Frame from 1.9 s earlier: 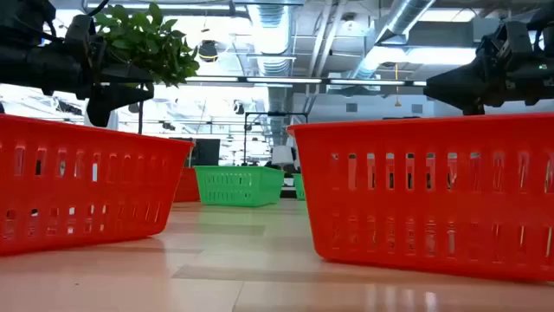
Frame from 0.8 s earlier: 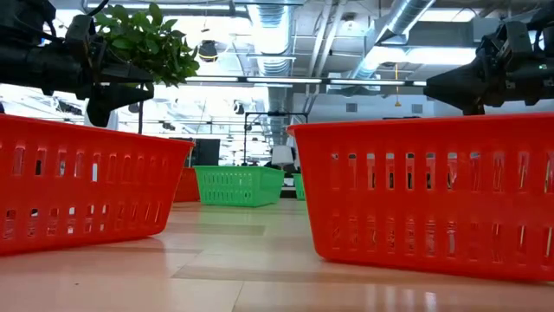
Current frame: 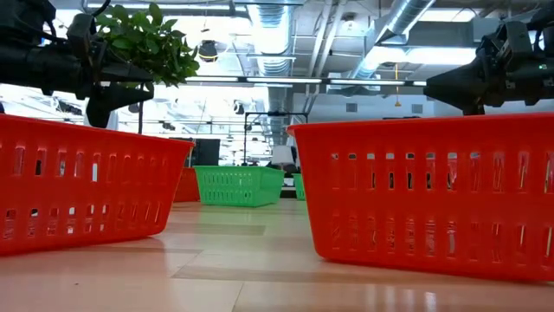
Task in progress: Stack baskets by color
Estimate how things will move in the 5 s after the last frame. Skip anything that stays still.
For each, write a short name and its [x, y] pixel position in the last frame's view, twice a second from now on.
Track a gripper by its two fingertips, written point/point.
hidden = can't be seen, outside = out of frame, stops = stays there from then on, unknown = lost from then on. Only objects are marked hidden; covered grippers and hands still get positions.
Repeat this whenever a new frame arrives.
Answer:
red plastic basket: [159, 184] [159, 184] [159, 184] [159, 184] [159, 184] [159, 184] [159, 184] [159, 184] [165, 180] [185, 119] [156, 73]
green plastic basket: [240, 185] [240, 185] [240, 185] [240, 185] [240, 185] [240, 185] [240, 185] [240, 185] [248, 185] [253, 185] [253, 185]
robot's left gripper: [154, 95]/[153, 80] [153, 96]/[153, 79] [150, 23]/outside [185, 19]/outside [152, 95]/[167, 88] [138, 138]/[149, 141] [134, 154]/[144, 157] [126, 175]/[135, 177] [139, 173]/[140, 173] [163, 125]/[164, 125] [98, 29]/[98, 29]
robot's right gripper: [428, 84]/[425, 93] [428, 84]/[425, 93] [428, 84]/[425, 93] [428, 72]/[425, 87] [429, 59]/[426, 74] [428, 64]/[426, 79] [428, 64]/[426, 80] [428, 64]/[426, 80] [428, 69]/[426, 84] stops

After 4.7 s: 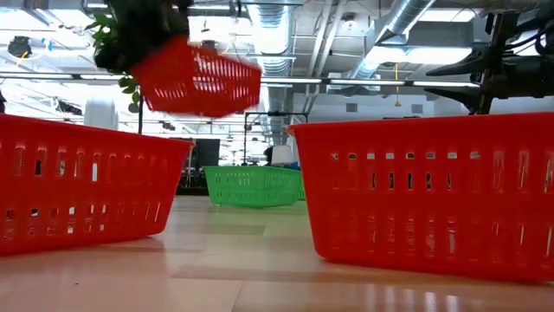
red plastic basket: [80, 183] [80, 183] [76, 182] [73, 181] [77, 181] [90, 182] [115, 181] [124, 181] stops
red plastic basket: [196, 80] [130, 69] [83, 76] [75, 109] [79, 135] [92, 147] [116, 153] [125, 166] stops
robot's left gripper: [162, 83]/[162, 83] [38, 13]/[38, 13] outside outside outside outside [62, 132]/[68, 128] [98, 87]/[124, 57] [31, 58]/[51, 42] [59, 69]/[77, 56] [191, 77]/[208, 64]
robot's right gripper: [428, 72]/[426, 87] [428, 71]/[426, 86] [428, 75]/[426, 90] [428, 78]/[426, 93] [428, 79]/[426, 94] [428, 79]/[426, 94] [432, 74]/[430, 90] [438, 44]/[434, 61] [461, 70]/[461, 84] outside/[552, 126] [530, 136]/[537, 137]

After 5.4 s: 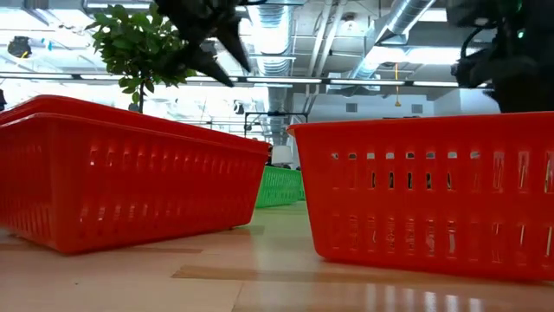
black plastic basket: hidden hidden hidden hidden hidden hidden [270, 14] [166, 18] [41, 72] hidden hidden
robot's left gripper: [237, 86]/[251, 73] [238, 87]/[252, 73] [299, 97]/[312, 87] [333, 151]/[343, 148] [328, 182]/[335, 182] [340, 166]/[340, 166] [288, 67]/[288, 67] outside outside outside outside
robot's right gripper: [515, 143]/[529, 141] [515, 162]/[529, 160] [476, 131]/[488, 136] [513, 103]/[525, 114] [532, 98]/[544, 110] [526, 98]/[538, 110] stops

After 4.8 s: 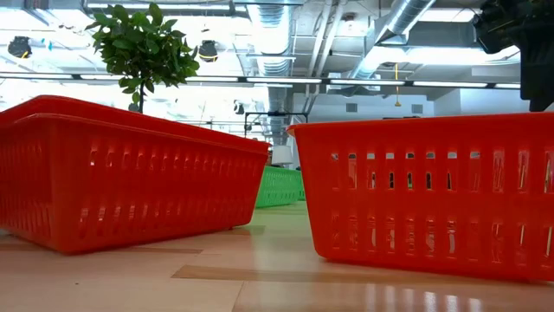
green plastic basket: [324, 186] [324, 186] [324, 186] [324, 186] [324, 186] [324, 186] [324, 186] [324, 186] [324, 186] [317, 168] [284, 109]
robot's left gripper: outside outside [100, 9]/outside [243, 30]/[253, 15] [299, 78]/[308, 73] [320, 136]/[328, 137] [322, 167]/[327, 170] [321, 175]/[325, 178] [315, 183]/[316, 184] [316, 174]/[316, 174] [289, 84]/[289, 84]
robot's right gripper: [526, 98]/[537, 110] [524, 96]/[535, 109] [523, 96]/[534, 109] [514, 96]/[524, 108] [513, 96]/[523, 108] [513, 96]/[524, 108] [513, 95]/[524, 108] [512, 93]/[522, 106] [512, 93]/[522, 106] [512, 93]/[521, 106] [503, 94]/[512, 106]

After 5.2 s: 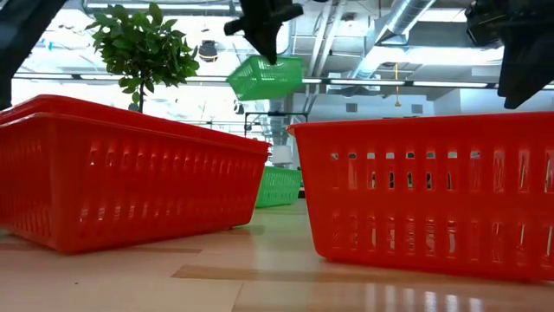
green plastic basket: [266, 79] [258, 84] [259, 114] [256, 144] [249, 159] [247, 165] [247, 172] [251, 176] [249, 181] stops
robot's left gripper: [274, 65]/[274, 65] [271, 66]/[271, 66] [279, 104]/[279, 104] [275, 141]/[275, 141] [261, 148]/[261, 148] [258, 149]/[258, 149] [257, 168]/[257, 168] [250, 170]/[259, 173] [279, 121]/[298, 120] outside outside
robot's right gripper: [500, 94]/[508, 107] [499, 90]/[508, 104] [512, 88]/[519, 103] [523, 85]/[526, 101] [523, 85]/[525, 101] [522, 85]/[525, 101] [521, 86]/[524, 101] [521, 86]/[523, 101] [526, 86]/[526, 101] outside [495, 176]/[504, 173]

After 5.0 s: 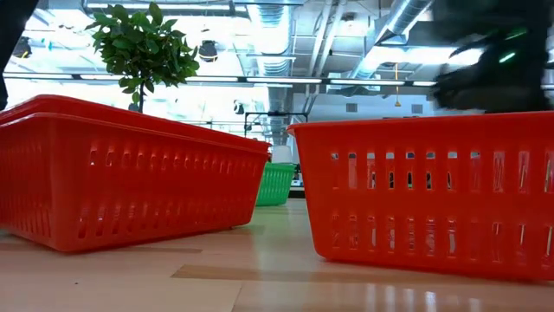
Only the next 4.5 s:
green plastic basket: hidden [409, 186] [409, 186] [409, 186] [409, 186] [409, 186] [383, 183] [343, 186] [344, 101] [271, 68]
robot's left gripper: outside outside outside [367, 65]/[375, 52] [357, 112]/[361, 106] [370, 148]/[371, 149] [354, 191]/[352, 195] [352, 194]/[352, 194] [382, 94]/[382, 94] [280, 75]/[280, 75]
robot's right gripper: [495, 176]/[504, 173] [352, 129]/[360, 138] [491, 54]/[496, 71] [547, 45]/[551, 62] outside outside outside outside outside outside

